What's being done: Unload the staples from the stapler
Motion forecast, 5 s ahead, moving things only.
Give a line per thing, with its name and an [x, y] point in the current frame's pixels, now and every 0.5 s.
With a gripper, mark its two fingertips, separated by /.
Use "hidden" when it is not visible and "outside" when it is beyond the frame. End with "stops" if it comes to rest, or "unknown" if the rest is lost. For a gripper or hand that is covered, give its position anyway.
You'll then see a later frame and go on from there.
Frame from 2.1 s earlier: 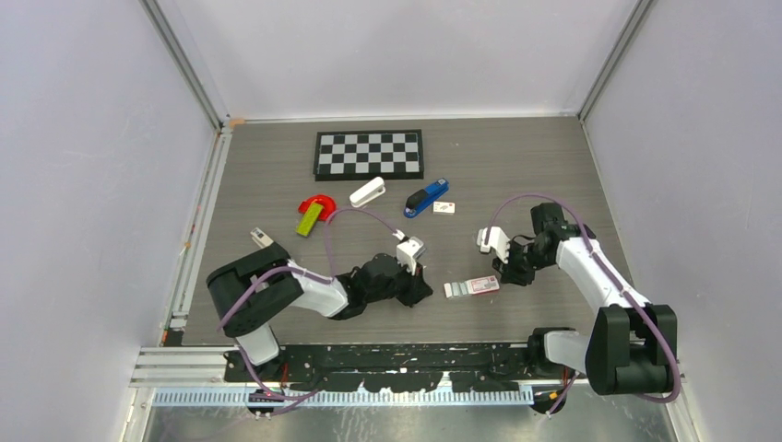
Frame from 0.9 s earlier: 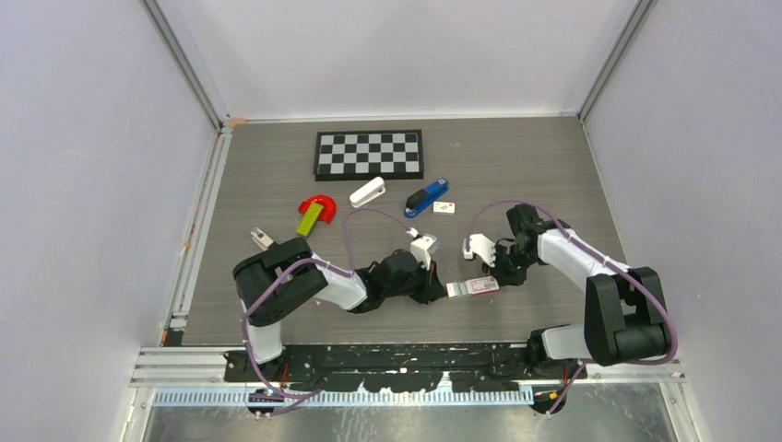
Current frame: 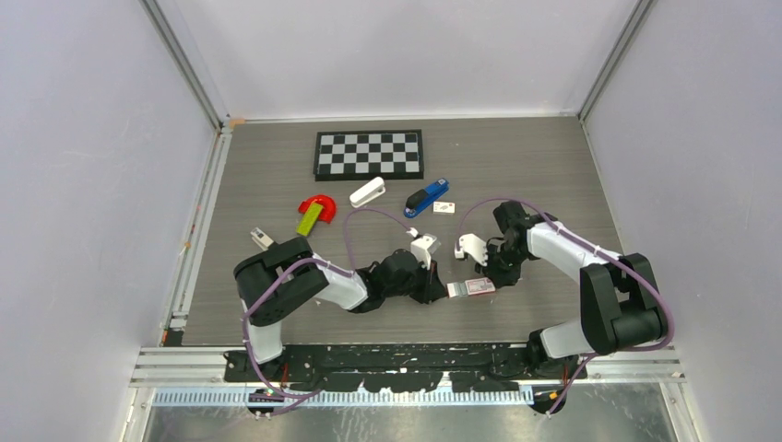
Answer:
robot's left gripper: [446, 291]/[447, 292] [420, 288]/[428, 291] [401, 279]/[428, 286] [422, 290]/[433, 290] [435, 292]/[442, 291] [441, 292]/[447, 291] [446, 292]/[449, 292] stops
robot's right gripper: [496, 286]/[496, 281] [507, 277]/[509, 270] [502, 257]/[508, 249] [510, 270]/[512, 268] [506, 276]/[507, 275] [501, 282]/[502, 281] [498, 285]/[500, 284] [494, 287]/[495, 286] [489, 289]/[490, 289] [485, 292]/[486, 291] [484, 294]/[485, 293]

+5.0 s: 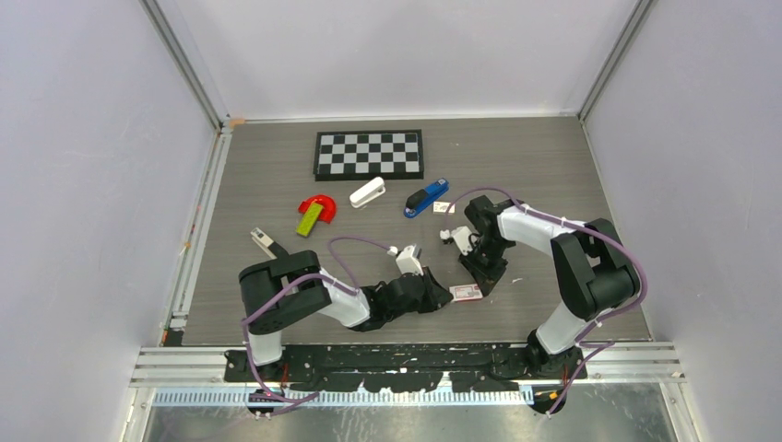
robot's left gripper: [450, 295]/[452, 295] [429, 291]/[438, 293] [415, 295]/[417, 295] [425, 304]/[426, 304] [435, 303]/[435, 304] [443, 301]/[443, 301] [448, 298]/[448, 298] [451, 297]/[451, 297] [451, 295]/[452, 296] [401, 266]/[425, 282] [340, 195]/[370, 206]
robot's right gripper: [484, 294]/[485, 293] [491, 278]/[493, 276] [488, 294]/[489, 286] [492, 295]/[492, 289] [492, 296]/[492, 293] [490, 294]/[491, 292] [484, 295]/[484, 293] [483, 295]/[483, 293] [485, 293]/[486, 291] [508, 246]/[513, 239] [502, 205]/[535, 181]

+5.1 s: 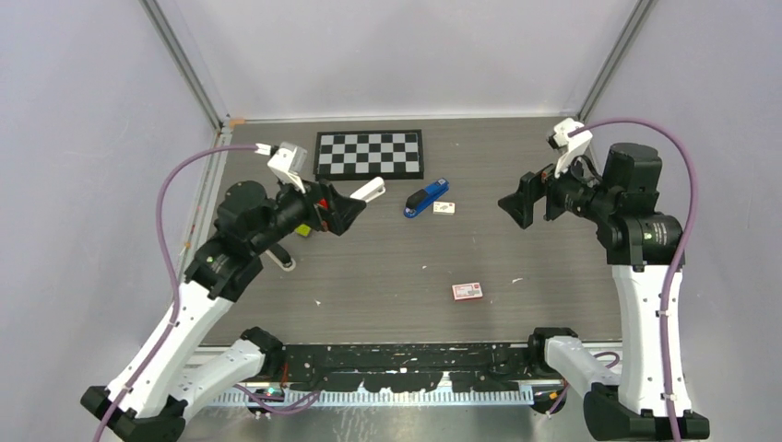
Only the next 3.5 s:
robot's left gripper: [335, 190]/[365, 202] [312, 205]/[344, 224] [305, 219]/[338, 237] [302, 220]/[335, 238] [301, 220]/[334, 238] [303, 224]/[335, 241] stops

